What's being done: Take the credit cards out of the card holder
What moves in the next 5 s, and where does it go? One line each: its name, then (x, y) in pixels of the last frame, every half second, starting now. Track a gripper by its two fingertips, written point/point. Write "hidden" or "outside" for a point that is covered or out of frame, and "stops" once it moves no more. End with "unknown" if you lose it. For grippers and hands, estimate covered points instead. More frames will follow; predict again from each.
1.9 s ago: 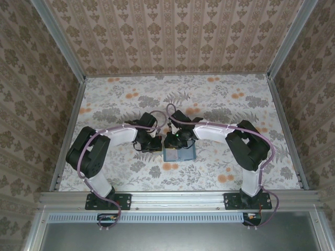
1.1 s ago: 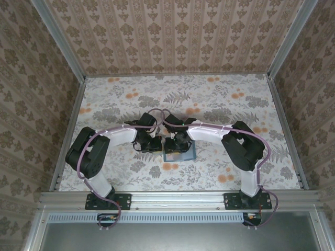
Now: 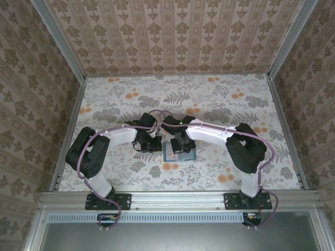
robot's left gripper: (160, 151)/(160, 151) (160, 151)/(161, 151) (161, 151)/(161, 151) (167, 149)/(167, 149) (174, 148)/(175, 148) (180, 147)/(180, 147) (171, 148)/(171, 148) (167, 150)/(167, 150) (165, 151)/(165, 151) (165, 152)/(165, 152) (165, 149)/(165, 149)
robot's right gripper: (182, 151)/(183, 151) (190, 153)/(195, 153) (193, 151)/(197, 150) (186, 149)/(189, 149) (187, 147)/(190, 146) (185, 149)/(187, 149) (179, 149)/(181, 150) (174, 150)/(177, 150) (176, 150)/(180, 150) (179, 149)/(183, 150) (179, 149)/(183, 149)

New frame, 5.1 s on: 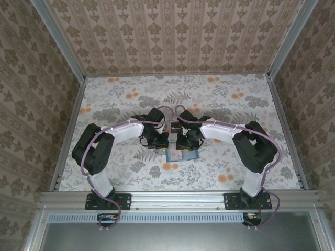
pale pink credit card: (176, 151) (176, 151) (176, 151) (176, 151) (176, 151) (178, 150) (184, 150) (184, 150) (184, 148) (184, 139) hidden
robot's left gripper: (166, 148)/(167, 148) (170, 150)/(170, 150) (170, 151)/(170, 151) (170, 151)/(170, 151) (170, 151)/(170, 151) (170, 151)/(170, 151) (170, 151)/(170, 150) (170, 150)/(170, 150) (169, 150)/(170, 150) (164, 146)/(165, 146) (157, 148)/(157, 148)
robot's right gripper: (179, 149)/(183, 149) (179, 149)/(182, 149) (179, 149)/(183, 149) (177, 149)/(182, 150) (179, 149)/(181, 149) (182, 148)/(182, 148) (189, 146)/(189, 146) (184, 147)/(185, 148) (184, 146)/(185, 146) (185, 137)/(186, 137) (186, 127)/(186, 127)

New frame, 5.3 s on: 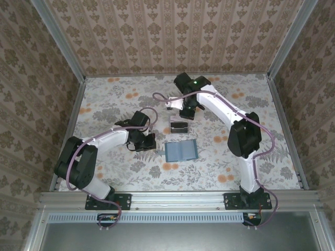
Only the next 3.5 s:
robot's left gripper: (154, 148)/(154, 148) (152, 149)/(152, 149) (150, 150)/(151, 150) (147, 150)/(149, 150) (138, 141)/(152, 138) (120, 131)/(137, 130) (94, 127)/(112, 125) (98, 120)/(117, 119)
robot's right gripper: (184, 117)/(184, 116) (180, 113)/(180, 113) (180, 118)/(181, 117) (181, 116)/(181, 113) (190, 128)/(196, 111) (204, 134)/(217, 121) (220, 119)/(239, 116) (225, 117)/(244, 118)

